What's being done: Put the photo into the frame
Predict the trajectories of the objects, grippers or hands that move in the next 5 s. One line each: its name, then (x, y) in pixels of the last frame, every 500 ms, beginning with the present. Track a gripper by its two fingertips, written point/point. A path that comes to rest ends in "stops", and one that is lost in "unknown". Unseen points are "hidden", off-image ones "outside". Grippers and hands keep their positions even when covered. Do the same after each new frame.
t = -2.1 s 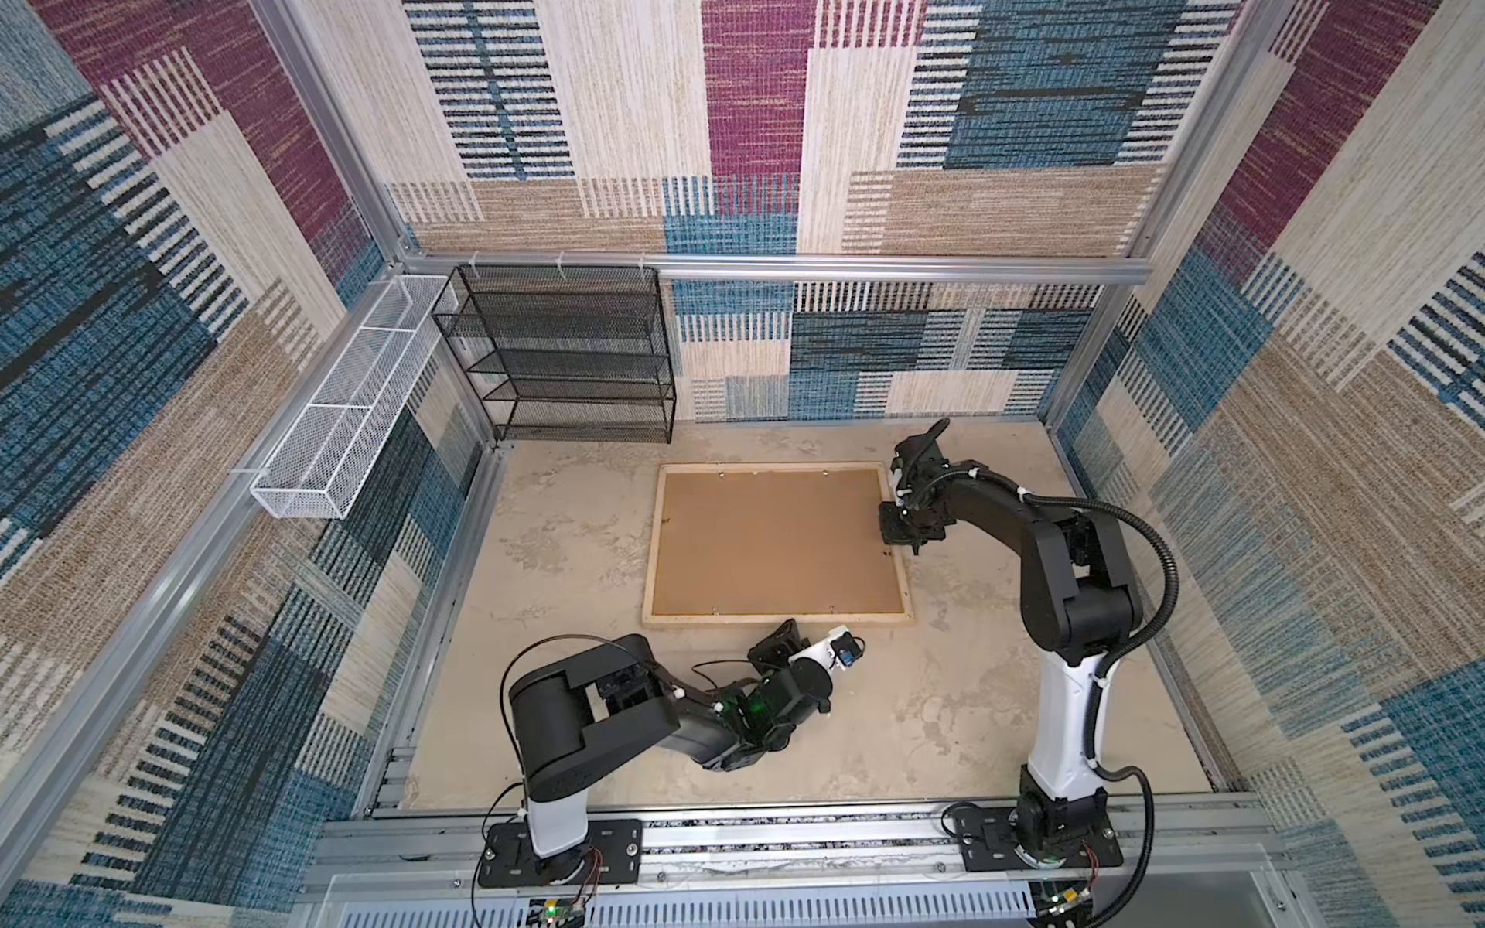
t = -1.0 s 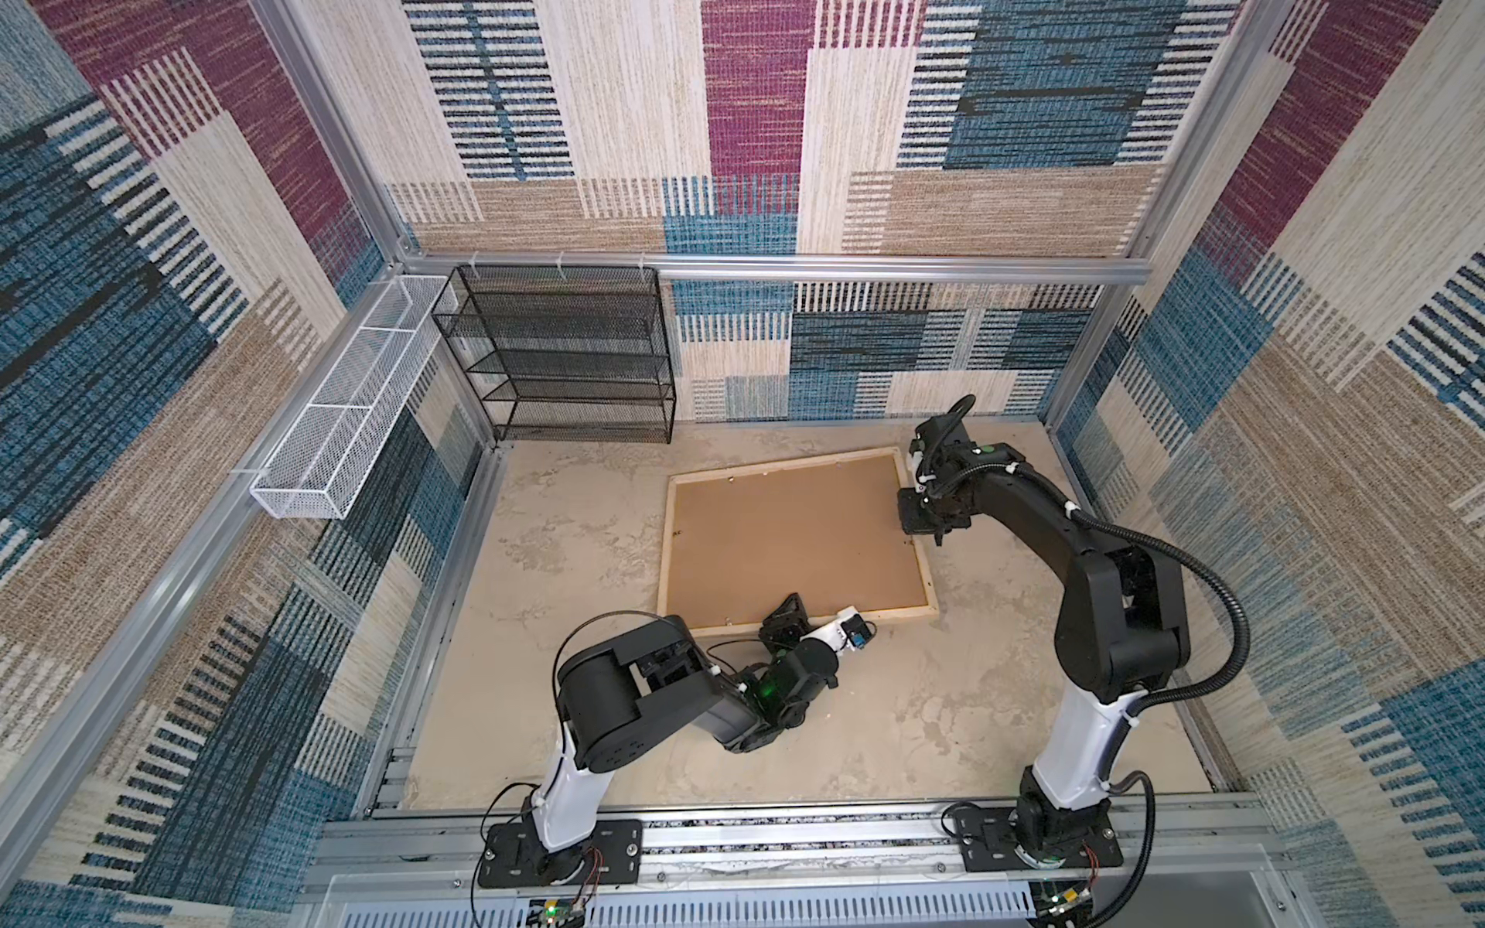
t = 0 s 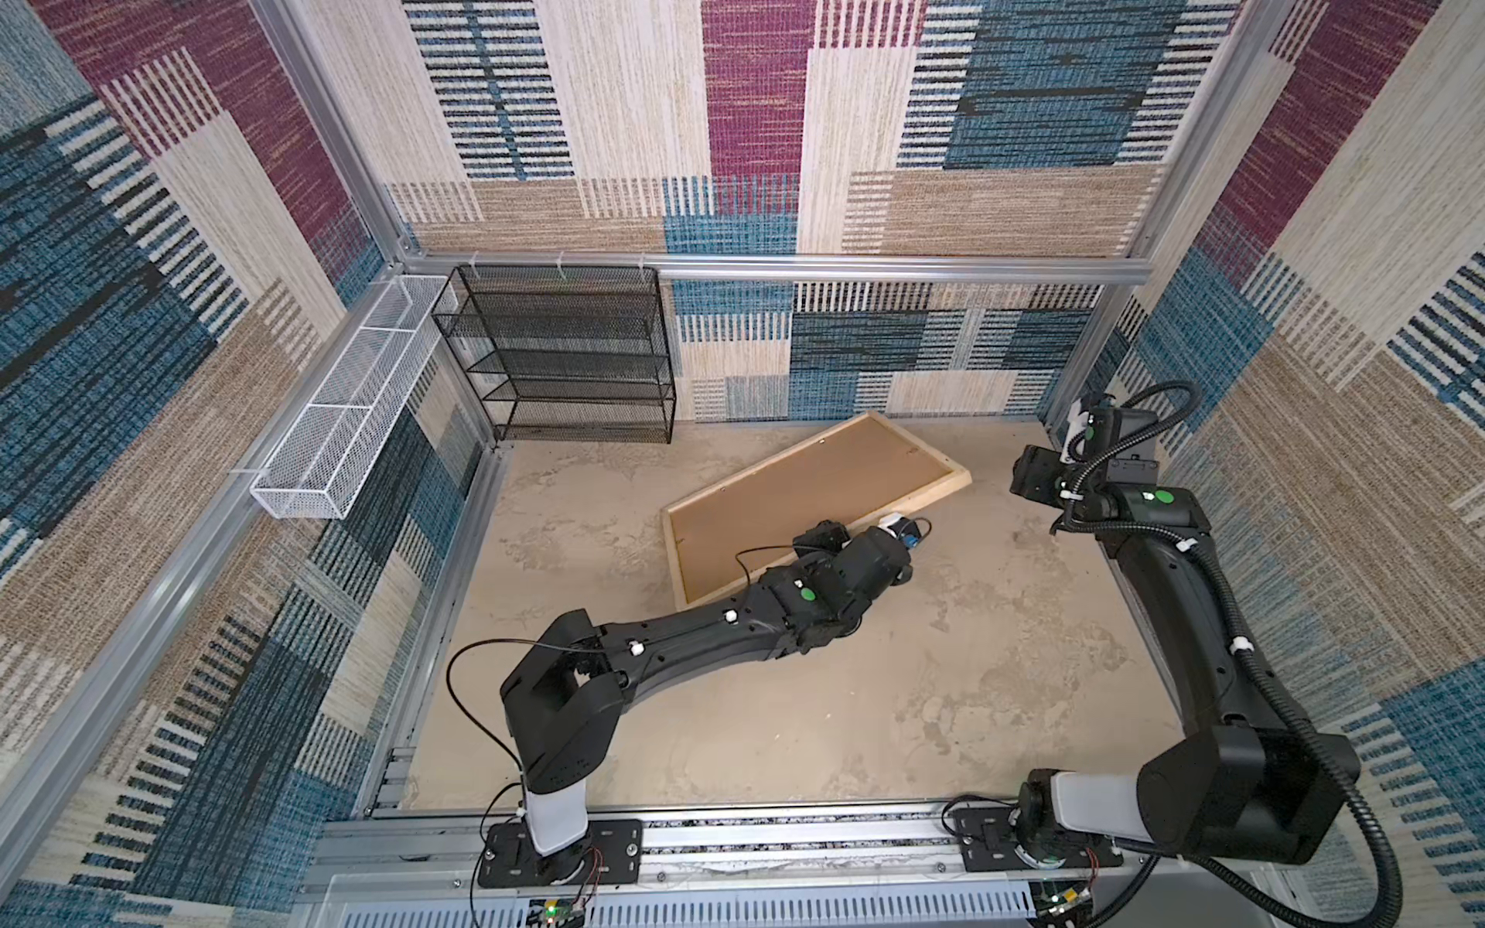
wooden picture frame with waterfall photo: (803, 506) (812, 496) (799, 491) (782, 485) (780, 493) (789, 510) (797, 527) (806, 543) (814, 558) (821, 573) (821, 582)
robot's left gripper: (825, 522)/(831, 533) (842, 485)/(850, 497) (827, 458)/(840, 467) (795, 433)/(809, 437) (788, 423)/(803, 426) (802, 414)/(816, 414) (792, 447)/(805, 444) (757, 484)/(767, 479) (748, 511)/(760, 504) (741, 537)/(755, 528) (732, 548)/(747, 537)
robot's right gripper: (1017, 466)/(1065, 479) (1015, 481)/(1059, 496) (1002, 488)/(1043, 503) (989, 502)/(1027, 516) (986, 501)/(1023, 515) (983, 502)/(1020, 516) (978, 508)/(1015, 521) (959, 522)/(993, 537) (928, 545)/(957, 561) (906, 552)/(935, 567) (904, 550)/(933, 565)

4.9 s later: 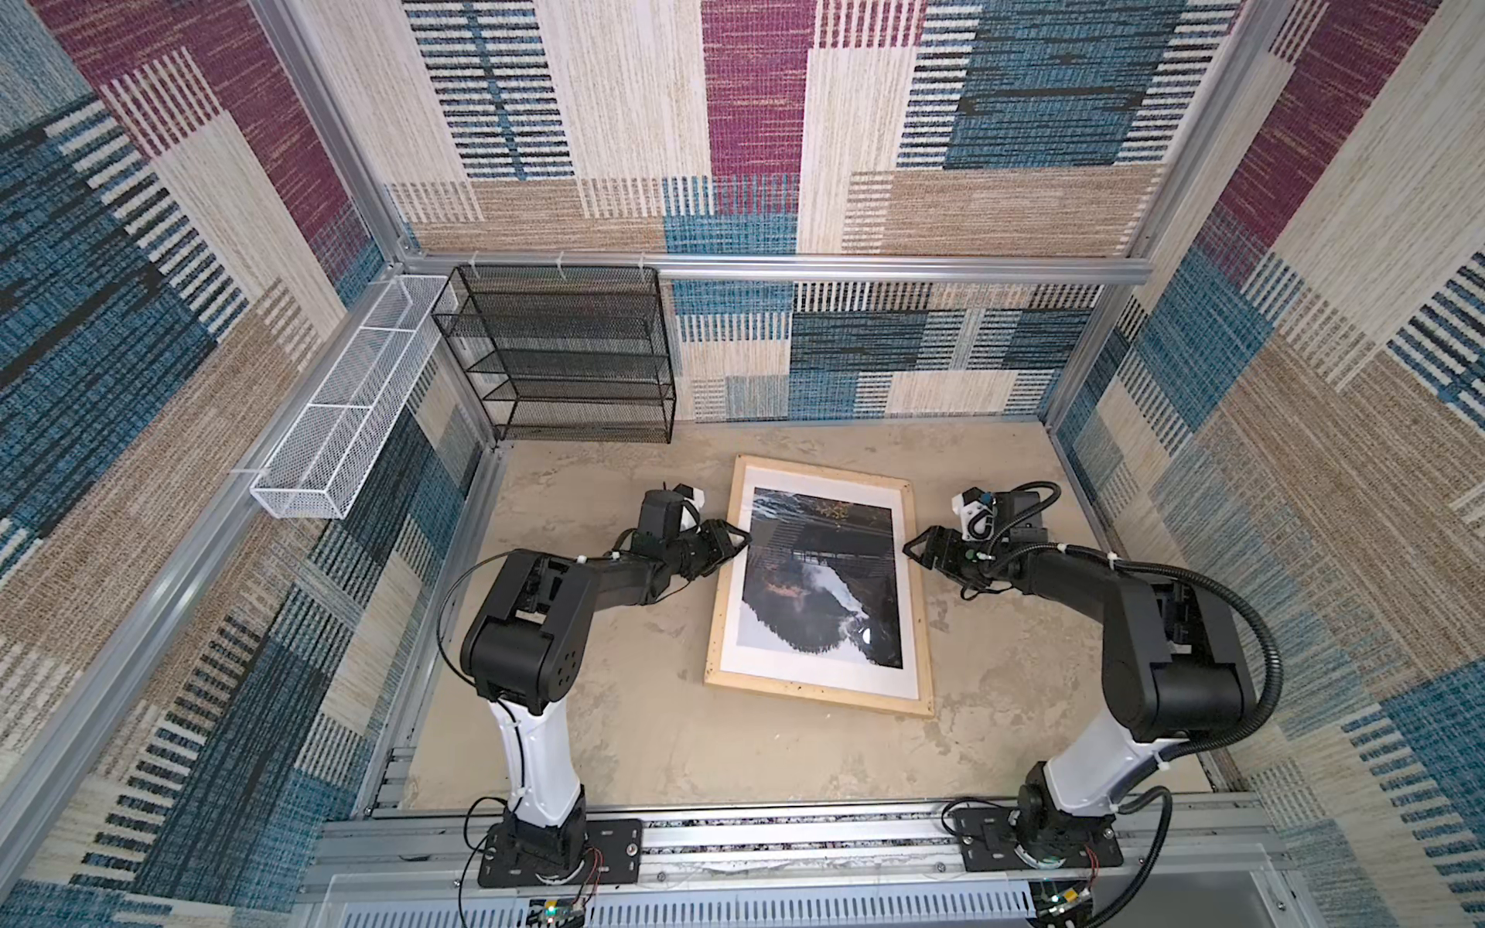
robot's left gripper: (734, 547)/(749, 536) (720, 555)/(737, 544) (695, 557)/(702, 553) (692, 610)/(693, 610) (717, 638)/(718, 638) (766, 674)/(767, 674) (777, 600)/(778, 600) (751, 492)/(752, 492) (741, 481)/(742, 481) (730, 494)/(731, 494) (712, 530)/(713, 530)
robot's right gripper: (905, 549)/(934, 563) (905, 551)/(935, 566) (925, 529)/(945, 536) (926, 518)/(931, 520) (901, 500)/(904, 501) (769, 480)/(772, 480) (800, 474)/(805, 474) (863, 580)/(863, 580) (868, 700)/(868, 700) (869, 709)/(870, 709) (891, 667)/(891, 667)

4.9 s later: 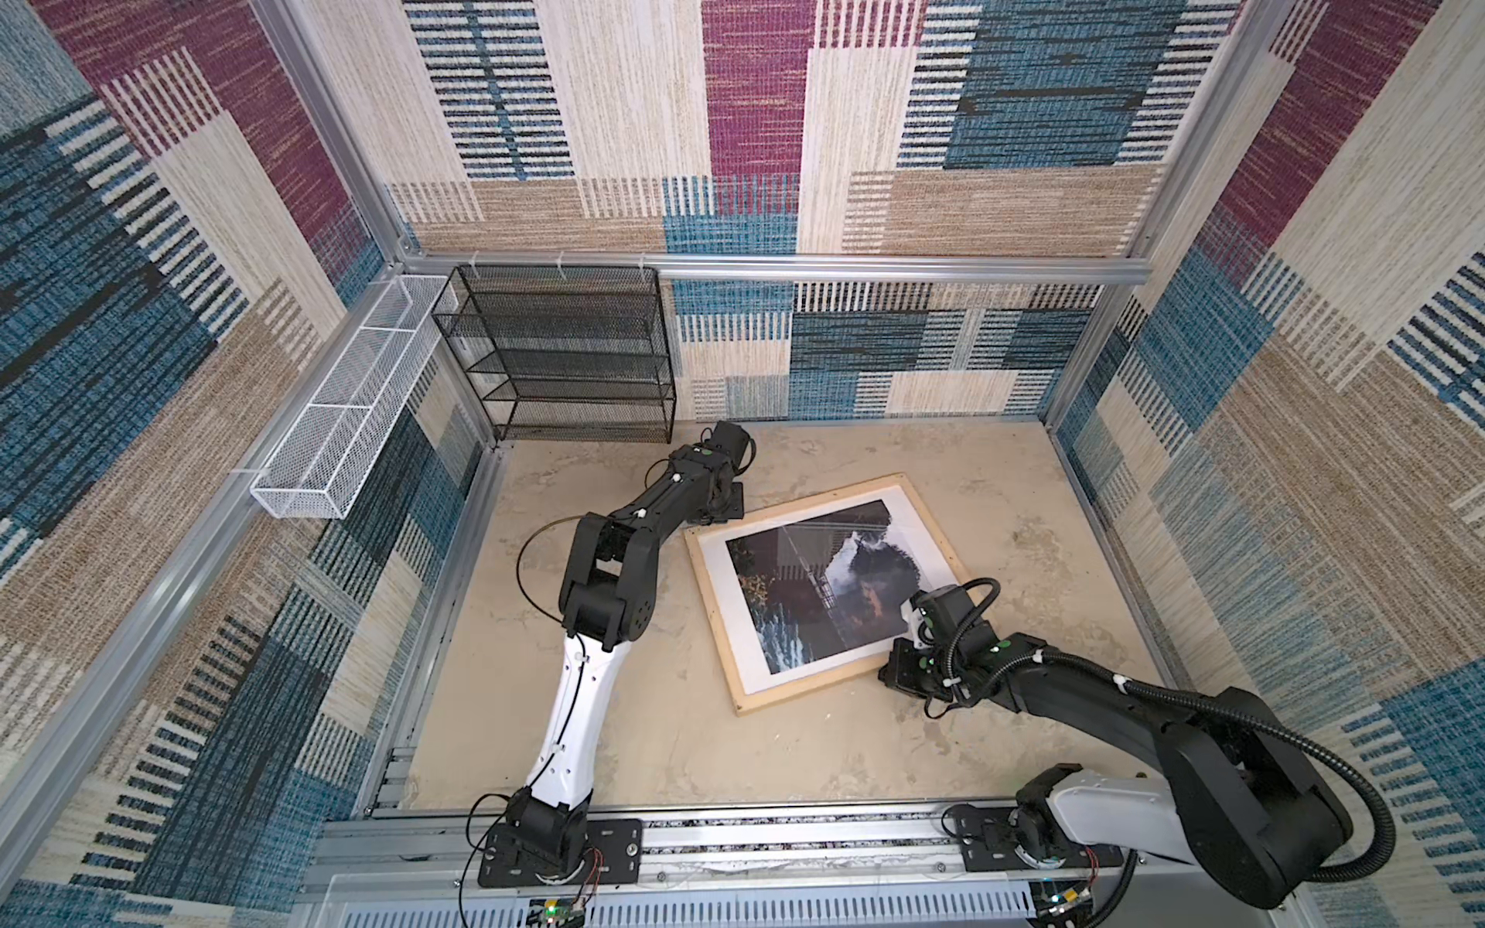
wooden picture frame with waterfall photo: (828, 585) (817, 581) (805, 576) (793, 575) (780, 583) (779, 585) (780, 585) (781, 585) (785, 582) (789, 578) (798, 573)
robot's left gripper: (717, 518)/(717, 517) (699, 579)/(699, 579) (700, 626)/(701, 626) (682, 652)/(683, 652) (668, 663)/(669, 663) (668, 663)/(669, 663) (668, 663)/(669, 663) (668, 662)/(670, 662) (670, 658)/(671, 658) (673, 653)/(673, 653) (686, 637)/(687, 637)
robot's right gripper: (882, 676)/(882, 676) (909, 638)/(909, 638) (913, 618)/(913, 618) (892, 618)/(893, 618) (883, 626)/(884, 626) (886, 634)/(886, 634) (888, 643)/(889, 643) (890, 651)/(890, 651) (891, 653)/(891, 653) (892, 649)/(892, 649) (903, 645)/(903, 645)

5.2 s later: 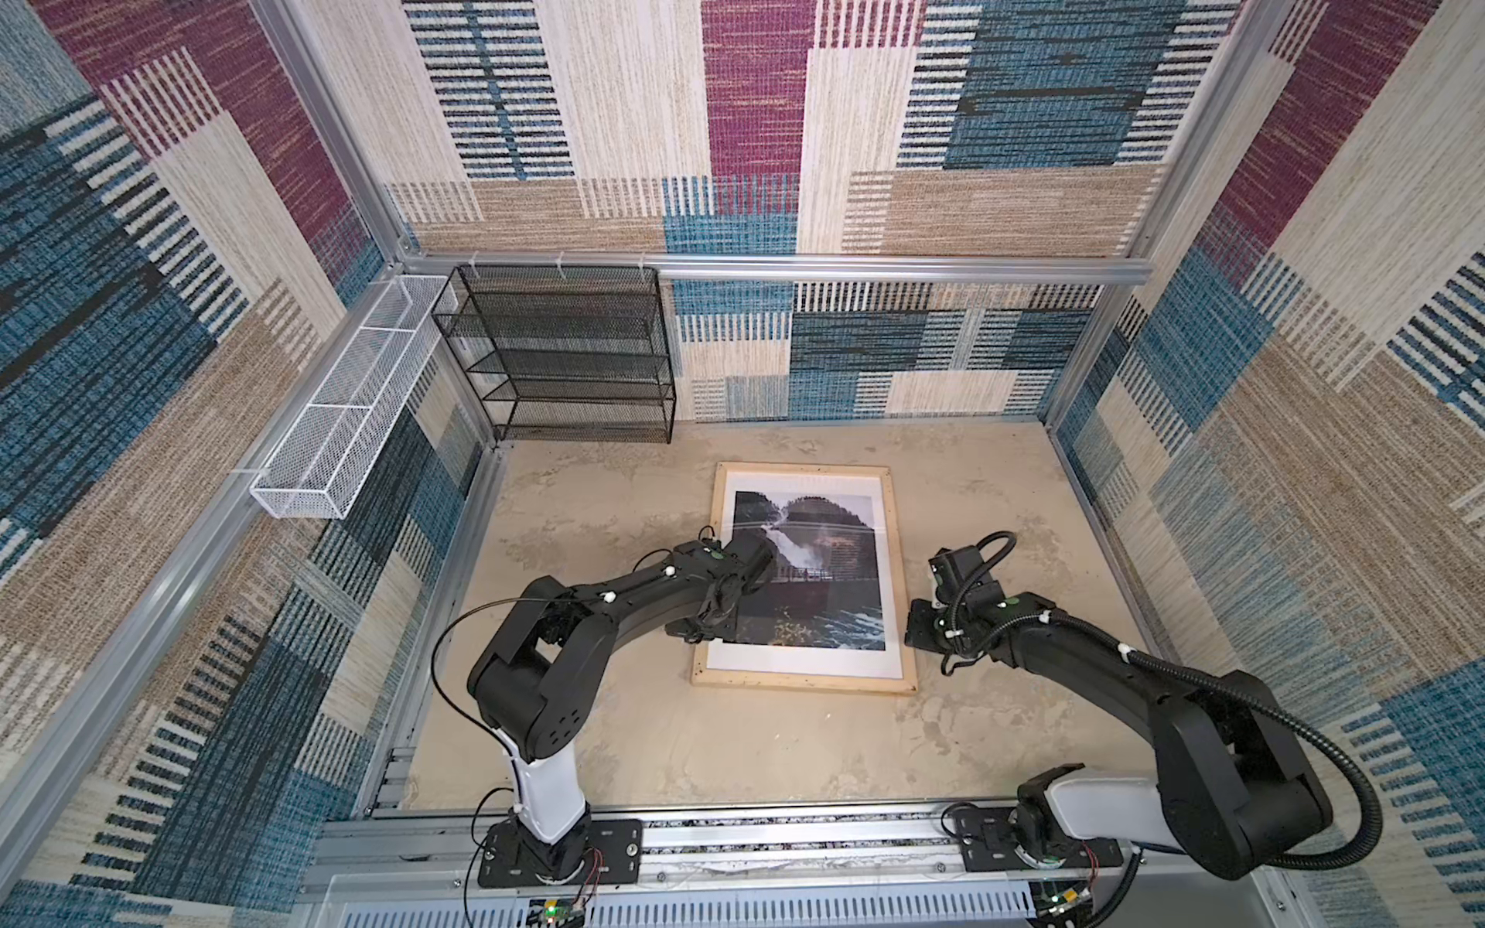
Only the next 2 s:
robot's left gripper: (695, 626)/(697, 626) (669, 595)/(683, 596) (589, 499)/(657, 494) (533, 572)/(596, 560) (537, 581)/(595, 569)
robot's right gripper: (912, 631)/(912, 631) (931, 539)/(939, 541) (958, 446)/(1011, 461) (994, 518)/(1053, 535) (979, 518)/(1038, 523)

